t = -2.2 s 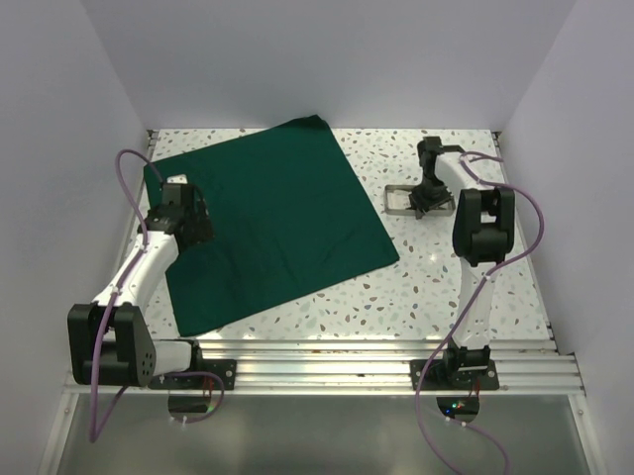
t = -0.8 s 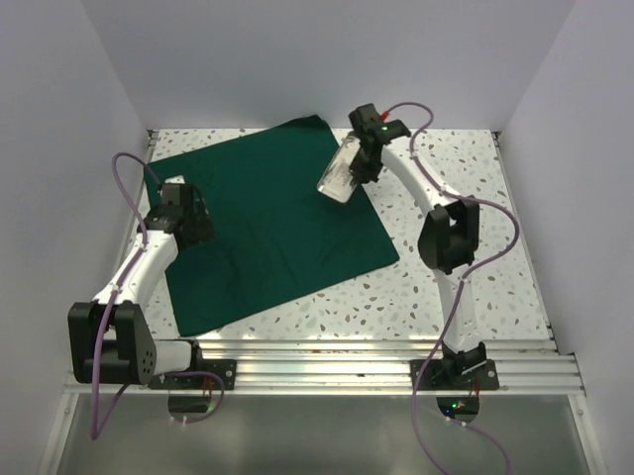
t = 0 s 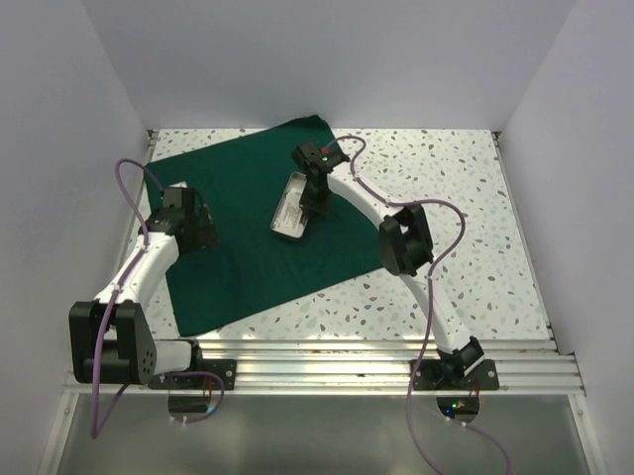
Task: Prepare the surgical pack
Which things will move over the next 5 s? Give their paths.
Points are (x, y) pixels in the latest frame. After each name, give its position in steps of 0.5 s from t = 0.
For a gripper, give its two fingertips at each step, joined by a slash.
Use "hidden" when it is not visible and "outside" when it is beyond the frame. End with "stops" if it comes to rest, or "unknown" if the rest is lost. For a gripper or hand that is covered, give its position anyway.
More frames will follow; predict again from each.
metal tray with white packets: (294, 206) (287, 212) (284, 215) (285, 215) (289, 219) (309, 234) (313, 237) (313, 237) (311, 235) stops
dark green surgical cloth: (266, 222) (266, 222) (266, 222) (266, 222) (272, 222) (296, 232) (302, 236) stops
left gripper: (183, 251)/(216, 242) (184, 251)/(218, 242) (184, 255)/(222, 245) (182, 262)/(229, 249) (185, 254)/(234, 246) (194, 232)/(241, 228) (189, 220)/(234, 213) (177, 250)/(215, 236) (174, 266)/(210, 245) (176, 270)/(212, 248) (183, 276)/(223, 254)
right gripper: (302, 211)/(308, 214) (293, 220)/(299, 223) (298, 215)/(316, 216) (320, 196)/(364, 192) (334, 226)/(379, 219) (355, 267)/(401, 263) (354, 273)/(396, 268) (337, 250)/(367, 246) (316, 256)/(341, 252) (312, 257)/(336, 253) (334, 250)/(366, 246)

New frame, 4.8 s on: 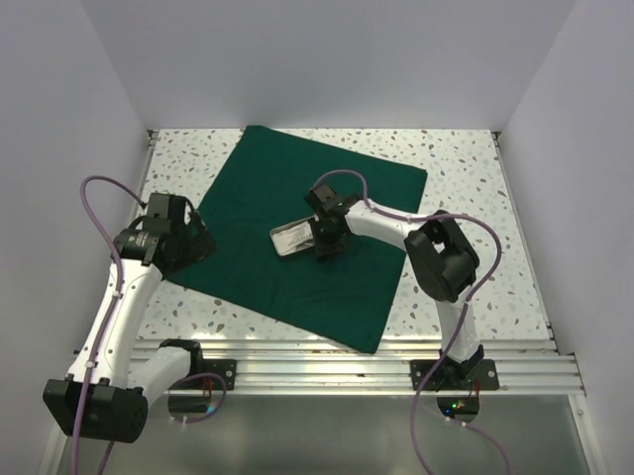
metal tray with white packets: (308, 233) (308, 233) (307, 232) (295, 236) (295, 236) (295, 236) (295, 235) (293, 235) stops
left gripper: (177, 270)/(214, 248) (190, 281)/(234, 261) (184, 268)/(230, 255) (165, 253)/(210, 242) (157, 235)/(192, 217) (158, 254)/(194, 232) (158, 254)/(194, 232) (158, 255)/(195, 232) stops
right gripper: (319, 258)/(342, 254) (350, 241)/(392, 237) (347, 254)/(390, 249) (330, 271)/(374, 262) (322, 246)/(361, 238) (314, 249)/(353, 244) (304, 249)/(343, 247) (299, 249)/(338, 248) (295, 247)/(333, 250) (292, 246)/(331, 251) (286, 247)/(326, 255)

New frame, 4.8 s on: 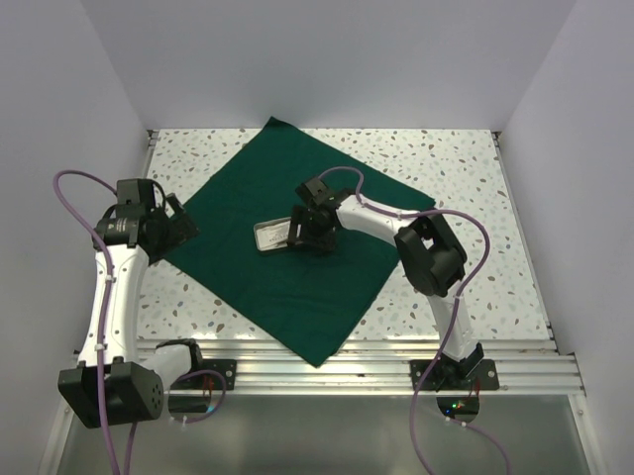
dark green surgical cloth: (293, 237) (293, 237) (293, 237) (293, 237) (293, 237) (293, 237) (293, 236) (293, 236) (292, 234) (289, 220) (290, 209)
left gripper: (158, 258)/(197, 232) (160, 264)/(201, 235) (164, 267)/(204, 239) (168, 271)/(208, 243) (173, 277)/(213, 249) (181, 282)/(222, 256) (185, 281)/(227, 257) (185, 281)/(227, 257) (185, 281)/(228, 257) (184, 277)/(225, 251) (180, 272)/(220, 245)
right gripper: (290, 244)/(330, 251) (278, 254)/(318, 263) (273, 251)/(315, 259) (278, 255)/(320, 261) (320, 294)/(361, 289) (332, 330)/(359, 334) (327, 343)/(349, 347) (322, 343)/(335, 347) (316, 334)/(321, 338) (297, 267)/(302, 270) (278, 202)/(283, 205)

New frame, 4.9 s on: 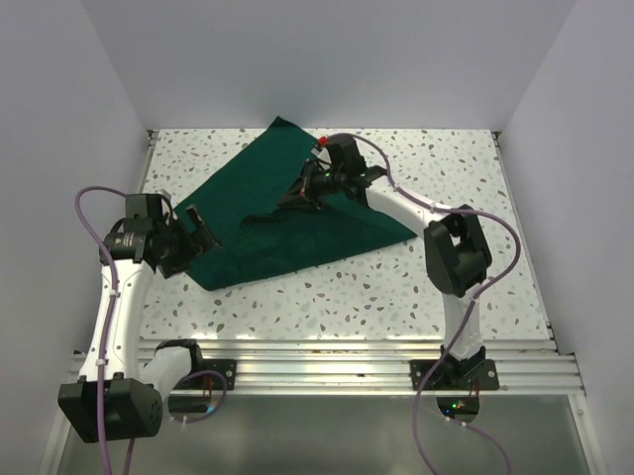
dark green surgical cloth: (290, 209) (291, 207) (292, 204) (292, 203) (292, 202) (292, 202) (292, 202) (292, 202) (292, 202) (298, 202) (302, 203)
left gripper: (180, 272)/(220, 245) (179, 271)/(218, 245) (177, 269)/(216, 245) (176, 268)/(216, 245) (175, 267)/(216, 243) (176, 267)/(217, 243) (194, 269)/(230, 249) (210, 268)/(238, 252) (209, 265)/(235, 250) (202, 266)/(226, 250) (204, 263)/(223, 250)
right gripper: (277, 203)/(282, 206) (282, 192)/(287, 195) (287, 181)/(291, 184) (290, 179)/(294, 182) (291, 178)/(297, 181) (293, 163)/(307, 174) (332, 183)/(355, 187) (355, 210)/(379, 211) (359, 225)/(384, 225) (377, 232)/(403, 231) (383, 227)/(409, 227)

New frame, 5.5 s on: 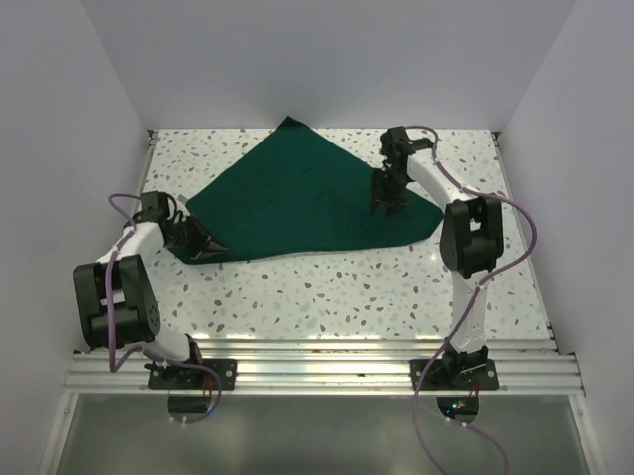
dark green surgical cloth: (302, 203) (304, 203) (308, 204) (310, 205) stops
left gripper: (215, 256)/(228, 249) (210, 260)/(220, 255) (196, 258)/(204, 253) (212, 259)/(220, 254) (236, 262)/(245, 258) (215, 256)/(231, 245) (192, 249)/(214, 230) (167, 247)/(187, 228) (168, 245)/(184, 228) (171, 242)/(183, 228) (185, 230)/(190, 224)
right gripper: (371, 213)/(397, 214) (376, 231)/(402, 231) (385, 233)/(412, 232) (395, 235)/(422, 235) (405, 238)/(432, 238) (398, 230)/(425, 233) (388, 221)/(415, 226) (331, 207)/(350, 204) (295, 230)/(313, 226) (265, 253)/(283, 249) (265, 254)/(284, 249)

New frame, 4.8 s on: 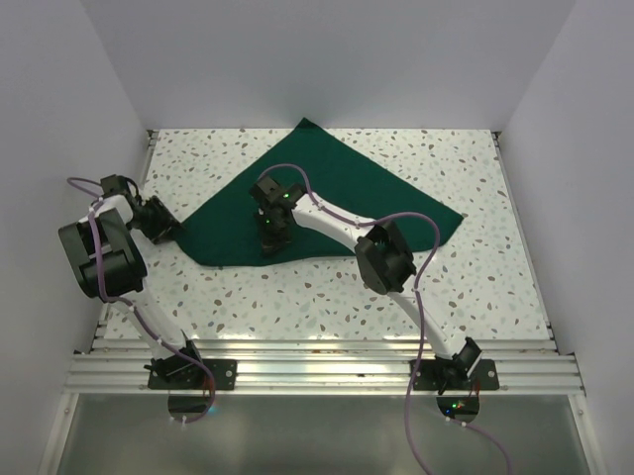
dark green surgical cloth: (313, 206) (318, 205) (323, 204) (333, 202) (336, 201) stops
left gripper: (177, 236)/(183, 230) (201, 217)/(206, 213) (225, 199)/(229, 196) (258, 179)/(262, 177) (293, 180)/(297, 177) (319, 184)/(323, 181) (333, 194)/(337, 190) (333, 198)/(343, 193) (302, 200)/(316, 197) (335, 220)/(349, 220) (363, 232)/(375, 235)
right gripper: (265, 254)/(283, 249) (265, 255)/(284, 249) (266, 255)/(285, 248) (307, 220)/(324, 215) (393, 221)/(410, 218) (395, 235)/(412, 231) (395, 235)/(412, 231) (395, 233)/(412, 230) (389, 218)/(406, 216) (417, 216)/(435, 221) (441, 218)/(460, 229)

